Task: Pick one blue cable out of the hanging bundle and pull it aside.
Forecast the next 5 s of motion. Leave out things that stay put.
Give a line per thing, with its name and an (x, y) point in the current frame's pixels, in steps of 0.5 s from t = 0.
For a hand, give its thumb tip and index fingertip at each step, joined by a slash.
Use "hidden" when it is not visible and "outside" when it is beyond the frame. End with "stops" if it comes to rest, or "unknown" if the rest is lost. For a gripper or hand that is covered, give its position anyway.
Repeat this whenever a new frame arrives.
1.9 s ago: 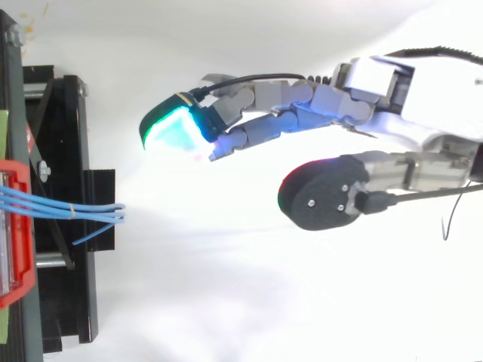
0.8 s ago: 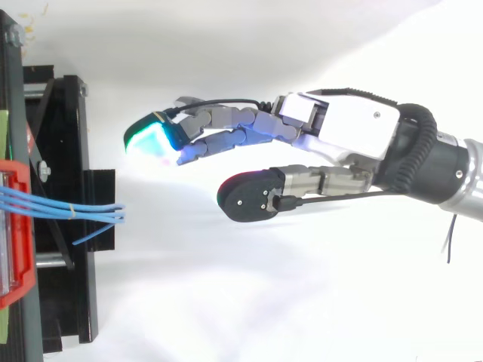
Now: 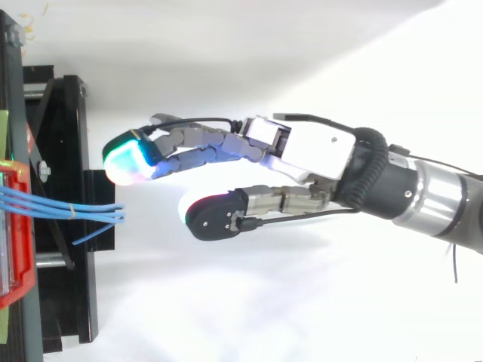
single blue cable: (68, 204) (68, 204) (73, 219) (75, 246) (78, 248) (83, 241) (92, 228) (102, 225) (107, 229) (107, 218) (106, 207)
bundle of blue cables: (71, 214) (71, 214) (71, 227) (66, 246) (72, 248) (77, 242) (87, 230) (94, 226) (97, 228) (99, 219) (98, 209)
robot hand with glowing fingertips: (184, 213)/(117, 175) (169, 213)/(101, 172) (163, 273)/(88, 226) (137, 330)/(63, 284) (143, 345)/(86, 293) (141, 336)/(85, 286) (146, 315)/(94, 265) (151, 304)/(104, 261) (155, 303)/(121, 275) (153, 290)/(134, 268) (145, 275)/(131, 252)

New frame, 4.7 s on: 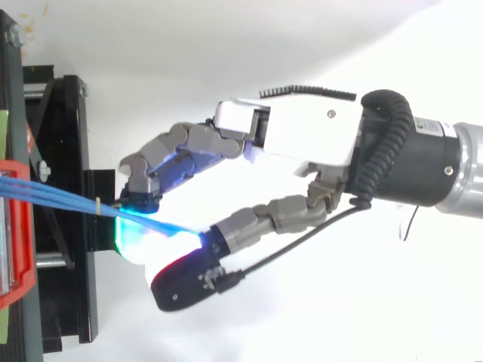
single blue cable: (107, 208) (106, 206) (104, 203) (102, 191) (104, 187) (107, 179) (110, 172) stops
bundle of blue cables: (100, 210) (98, 207) (96, 204) (94, 193) (96, 190) (100, 189) (103, 191) (101, 193) (98, 195) (92, 195) (86, 196)
robot hand with glowing fingertips: (151, 280)/(137, 257) (140, 272)/(127, 248) (130, 264)/(117, 239) (118, 236)/(115, 221) (124, 231)/(116, 215) (122, 219)/(114, 206) (119, 205)/(119, 202) (132, 220)/(123, 203) (145, 235)/(127, 204) (136, 222)/(126, 202) (127, 208)/(126, 200)

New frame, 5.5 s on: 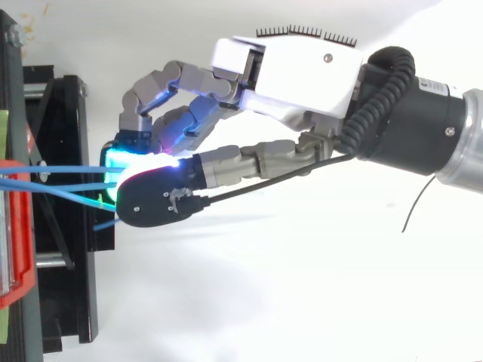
single blue cable: (110, 170) (111, 170) (113, 170) (113, 170) (114, 168) (128, 167) (134, 168) (128, 168) (128, 171) (131, 176) (131, 177)
bundle of blue cables: (80, 196) (80, 197) (81, 197) (81, 199) (79, 201) (75, 202) (72, 203) stops
robot hand with glowing fingertips: (118, 195)/(125, 198) (127, 210)/(127, 199) (133, 219)/(130, 199) (140, 221)/(130, 200) (143, 219)/(129, 197) (133, 206)/(135, 194) (136, 208)/(138, 195) (127, 188)/(137, 191) (125, 185)/(138, 190) (129, 195)/(140, 192) (130, 196)/(137, 192)

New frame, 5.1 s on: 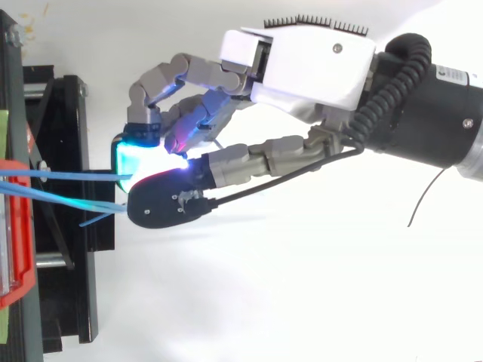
single blue cable: (131, 177) (130, 202) (136, 213) (142, 225) (133, 231) (129, 235) stops
bundle of blue cables: (69, 203) (66, 206) (66, 213) (65, 221) stops
robot hand with glowing fingertips: (130, 196)/(136, 192) (134, 222)/(142, 222) (154, 232)/(159, 237) (173, 243)/(176, 252) (166, 243)/(162, 254) (161, 248)/(154, 256) (157, 253)/(149, 259) stops

